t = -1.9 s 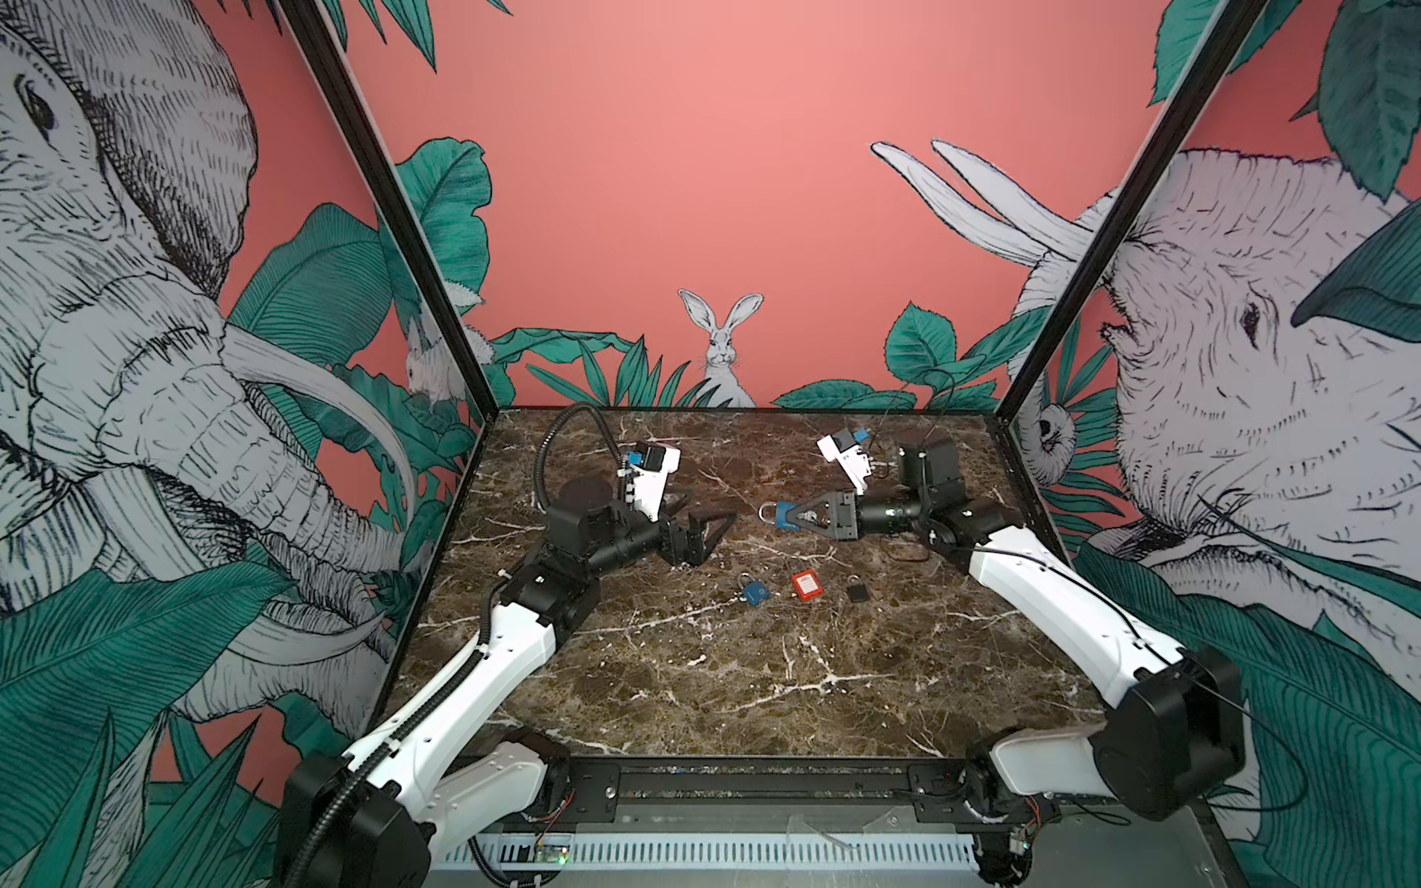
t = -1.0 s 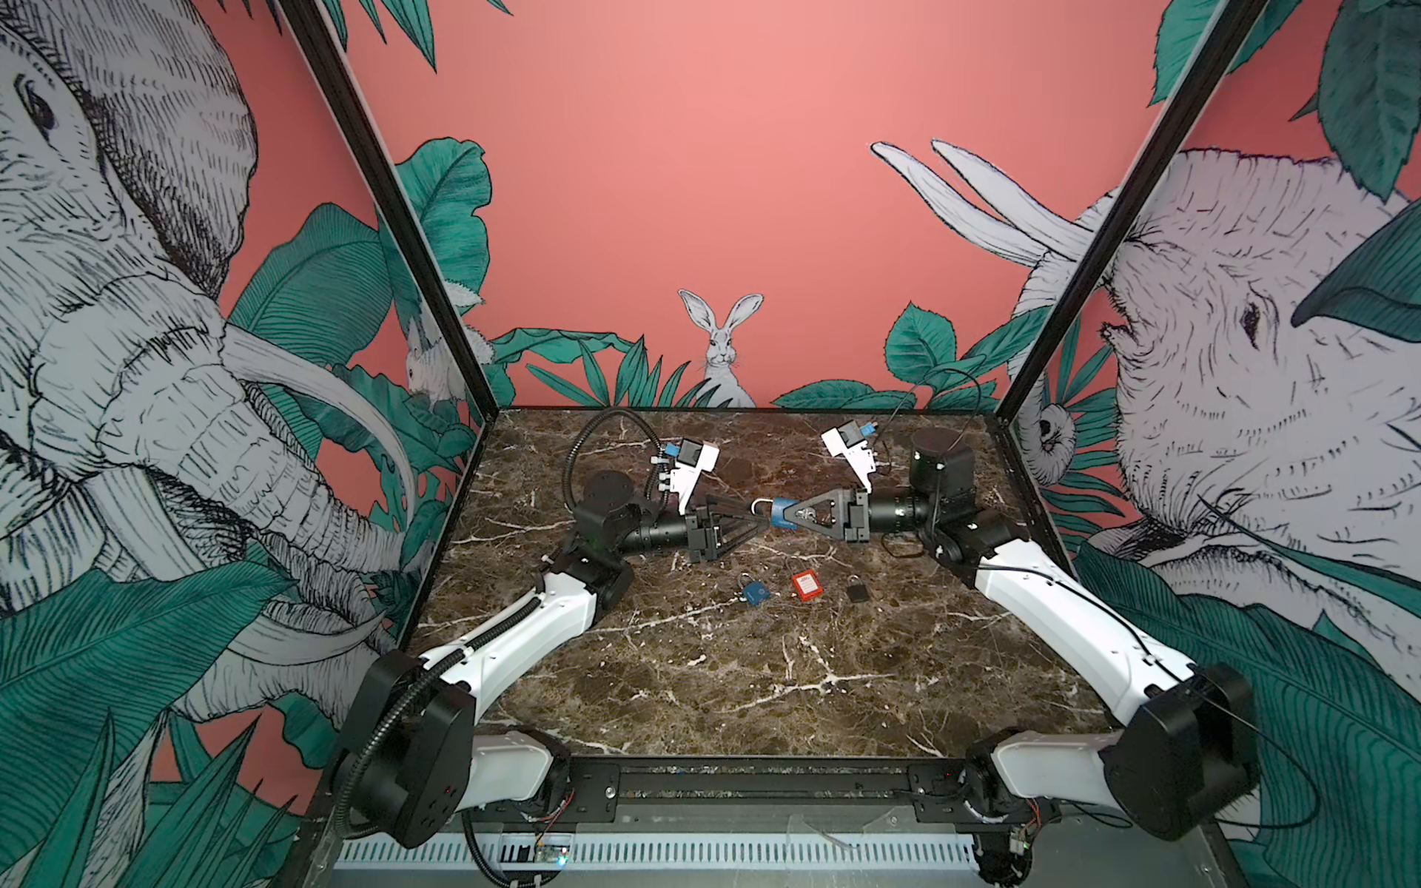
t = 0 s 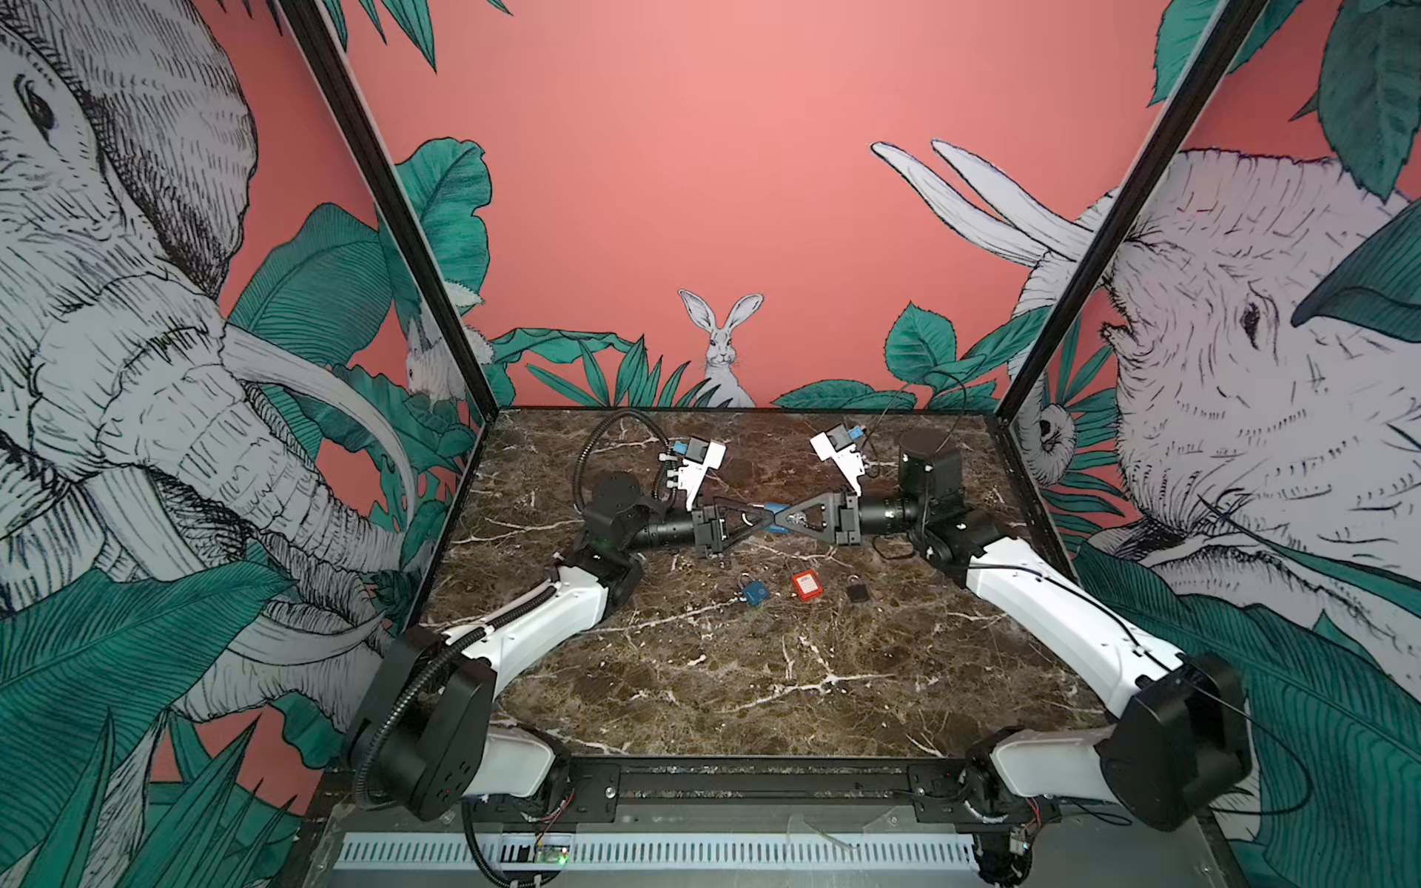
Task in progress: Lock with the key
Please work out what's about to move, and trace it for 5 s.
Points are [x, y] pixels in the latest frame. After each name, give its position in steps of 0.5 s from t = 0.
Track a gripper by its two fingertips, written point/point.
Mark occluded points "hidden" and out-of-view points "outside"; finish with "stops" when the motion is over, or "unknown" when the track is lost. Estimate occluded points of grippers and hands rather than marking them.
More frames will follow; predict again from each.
large blue padlock: [770, 515] [770, 512] [772, 509] [770, 504] [768, 504] [768, 504] [770, 503] [771, 503] [764, 508] [732, 516] [699, 524]
small silver key: [797, 517] [797, 512] [799, 509] [795, 502] [793, 502] [793, 502] [795, 502] [795, 502] [788, 506] [755, 514] [722, 521]
left gripper: [764, 524]/[759, 511] [762, 519]/[759, 509] [763, 514]/[761, 505] [761, 511]/[759, 502] [759, 511]/[757, 502] [759, 511]/[757, 502] [759, 510]/[757, 502] [761, 510]/[758, 502] [756, 515]/[753, 506] [725, 521]/[721, 513] [694, 528]/[690, 519]
right gripper: [777, 522]/[777, 511] [777, 520]/[779, 504] [796, 509]/[796, 493] [803, 502]/[803, 493] [799, 500]/[799, 491] [793, 502]/[793, 493] [792, 502]/[792, 495] [792, 505]/[792, 496] [787, 514]/[787, 504] [757, 542]/[756, 528] [727, 570]/[725, 552]

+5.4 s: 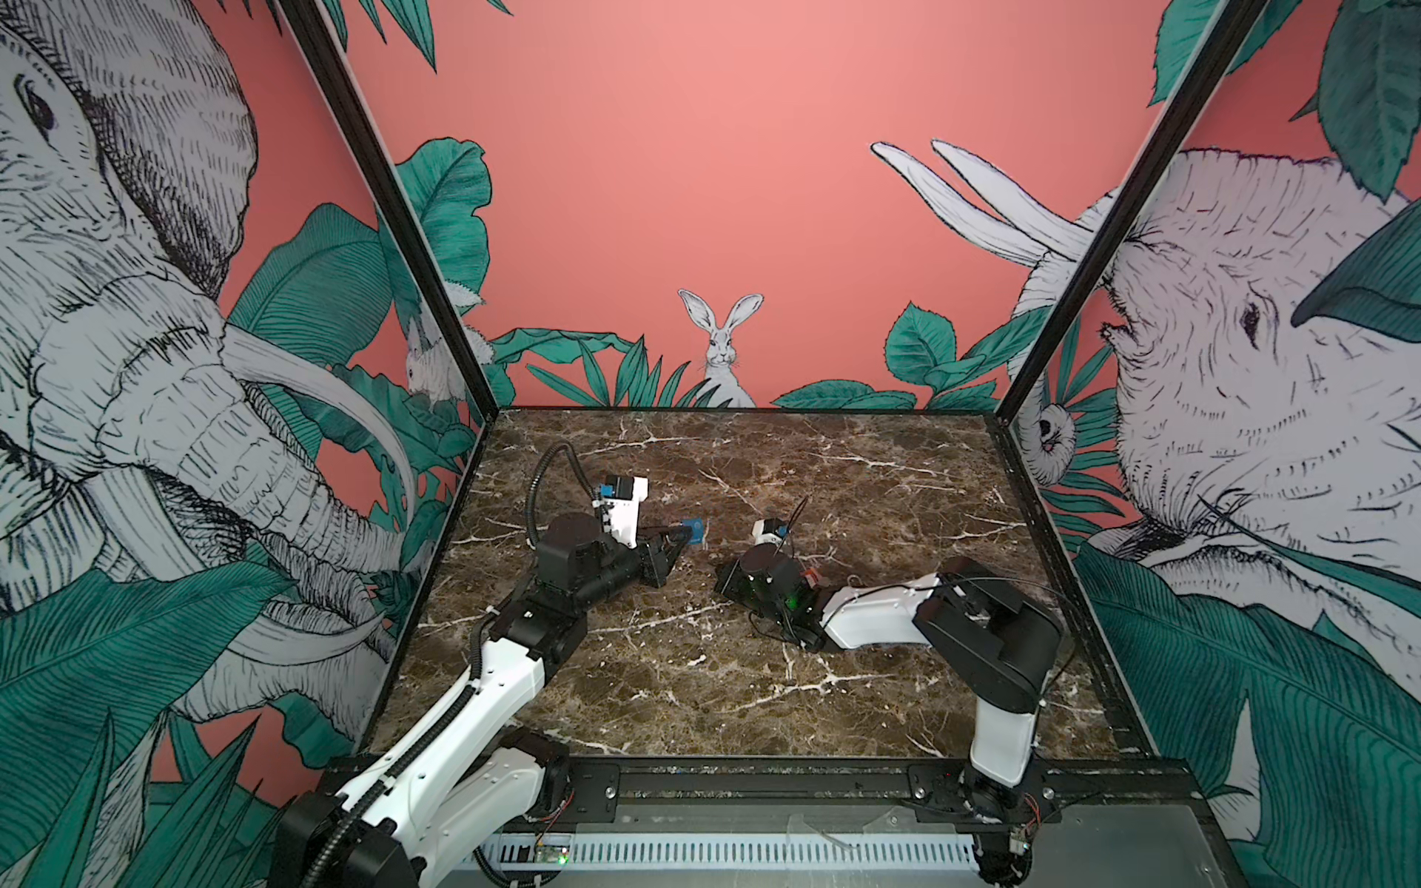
large blue padlock: [688, 533] [690, 537] [692, 539] [689, 539] [688, 539] [705, 576] [697, 602] stops
small silver key: [710, 531] [713, 535] [715, 537] [711, 539] [709, 545] [718, 591] [704, 622] [704, 628] [701, 620] stops
left gripper: [684, 537]/[679, 528] [686, 542]/[682, 533] [688, 544]/[684, 535] [685, 544]/[680, 535] [684, 544]/[683, 533] [698, 577]/[705, 569] [690, 597]/[702, 595] [690, 602]/[704, 599] [699, 577]/[714, 564] [655, 557]/[666, 537] [604, 555]/[617, 544]
right gripper: [715, 586]/[717, 566] [715, 593]/[719, 573] [717, 595]/[718, 575] [715, 590]/[715, 570] [729, 585]/[726, 563] [770, 560]/[764, 537] [770, 571]/[763, 549] [764, 573]/[757, 553] [765, 571]/[759, 549] [788, 557]/[782, 537] [830, 546]/[828, 524]

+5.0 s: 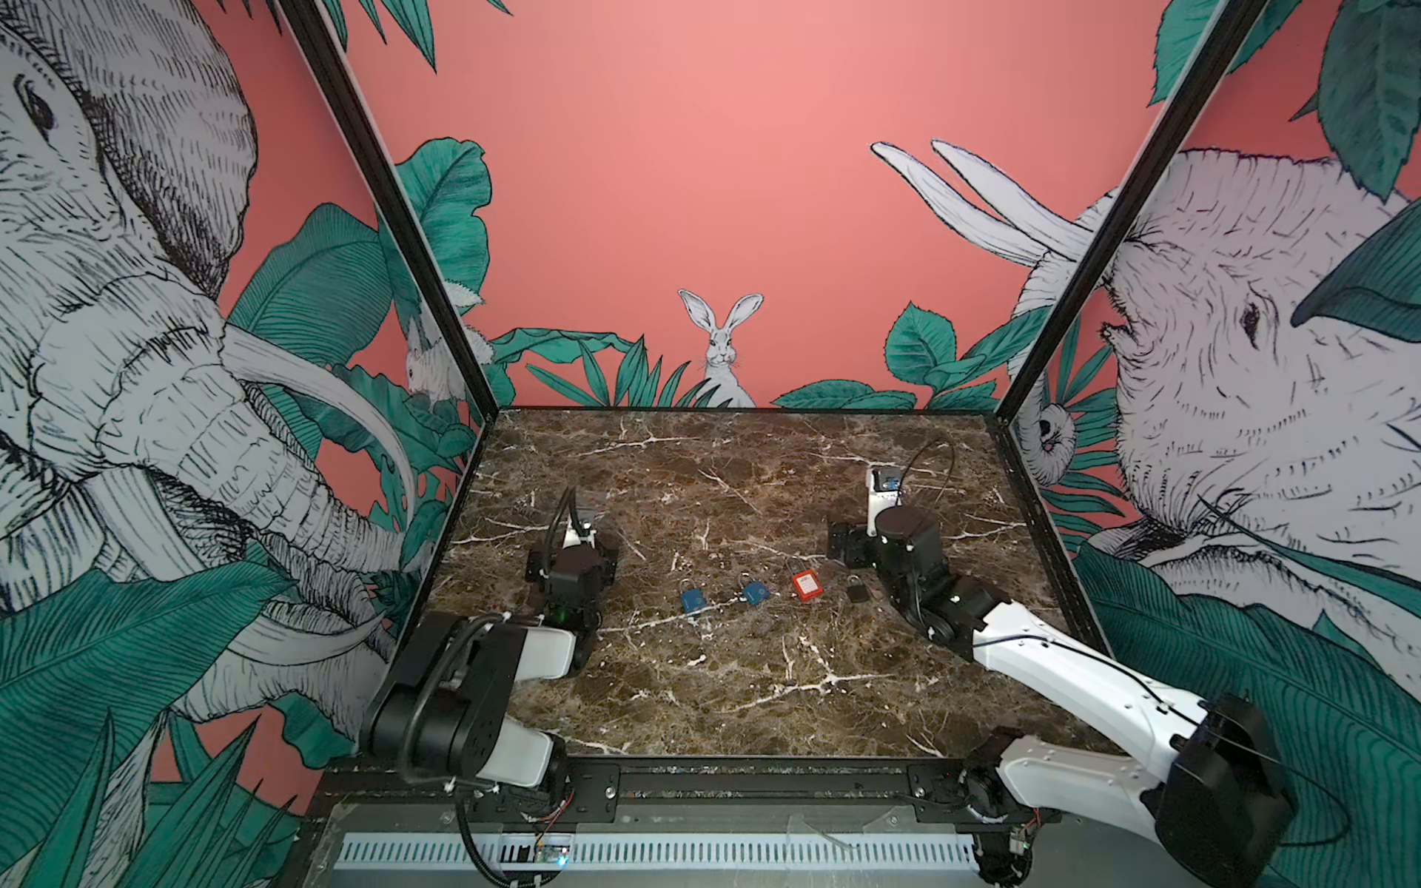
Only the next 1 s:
right gripper: [830, 546]/[828, 524] [906, 548]/[904, 528] [910, 571]/[910, 548]

